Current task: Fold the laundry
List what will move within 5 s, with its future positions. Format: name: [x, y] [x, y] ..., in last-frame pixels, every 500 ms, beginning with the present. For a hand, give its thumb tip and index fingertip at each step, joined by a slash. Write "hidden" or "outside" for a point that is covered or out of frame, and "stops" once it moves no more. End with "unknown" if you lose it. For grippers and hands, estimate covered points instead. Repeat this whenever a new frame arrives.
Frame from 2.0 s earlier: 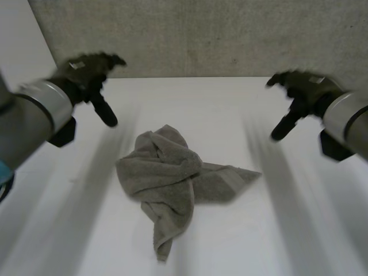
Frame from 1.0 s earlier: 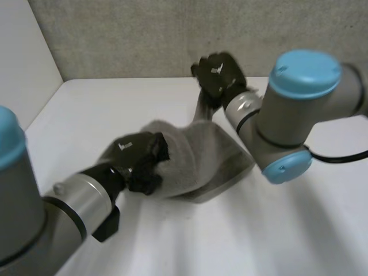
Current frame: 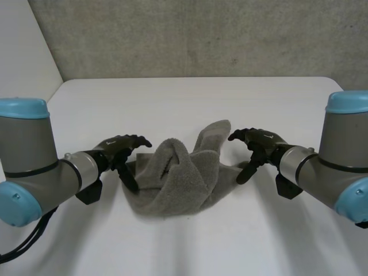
gray towel: [181, 175] [181, 175] [193, 26] [190, 138] [189, 148] [189, 148] [189, 145] [191, 124] [199, 90] [200, 76] [201, 127]
left hand: [136, 190]/[150, 145] [147, 171]/[156, 150] outside [137, 175]/[148, 161] [117, 172]/[139, 140] [113, 184]/[133, 156] [119, 185]/[134, 164] [113, 131]/[126, 115] outside [99, 81]/[106, 64] [104, 141]/[113, 126]
right hand: [240, 181]/[229, 139] [218, 167]/[214, 150] outside [244, 177]/[233, 161] [251, 189]/[237, 171] [253, 187]/[241, 170] [258, 174]/[246, 158] [275, 124]/[262, 108] outside [282, 78]/[267, 61] [269, 160]/[256, 132]

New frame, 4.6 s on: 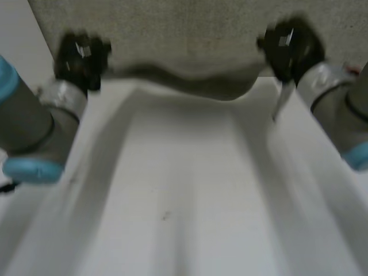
gray towel: [198, 79] [201, 139] [204, 140] [203, 141] stops
left hand: [99, 81]/[106, 64] [106, 156]/[114, 141] [76, 141]/[82, 124] [79, 146]/[84, 129] [80, 147]/[85, 131] [82, 148]/[87, 132] [85, 151]/[90, 135] [87, 154]/[93, 138] stops
right hand: [282, 78]/[267, 61] [266, 180]/[254, 150] [297, 184]/[281, 154] [293, 193]/[277, 166] [290, 186]/[278, 168] [289, 178]/[280, 167] [289, 181]/[279, 165] [288, 184]/[278, 164] stops

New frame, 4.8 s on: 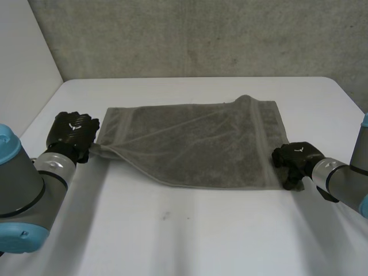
gray towel: [201, 143] [201, 143] [201, 143] [201, 143] [201, 143] [201, 143] [200, 143] [198, 142] [193, 139] [193, 184] [197, 164]
left hand: [88, 155]/[94, 139] [88, 155]/[94, 139] [88, 155]/[94, 139] [88, 155]/[94, 139] [88, 156]/[95, 140] [88, 156]/[95, 140] [88, 156]/[95, 141] [89, 157]/[96, 142] [89, 158]/[96, 143] [72, 219]/[85, 202] [100, 145]/[108, 135]
right hand: [287, 187]/[277, 166] [289, 184]/[278, 164] [290, 181]/[280, 161] [291, 181]/[281, 163] [291, 182]/[282, 167] [291, 183]/[283, 170] [290, 181]/[282, 169] [289, 178]/[281, 167] [291, 162]/[284, 151] [330, 211]/[313, 198] [292, 145]/[283, 131]

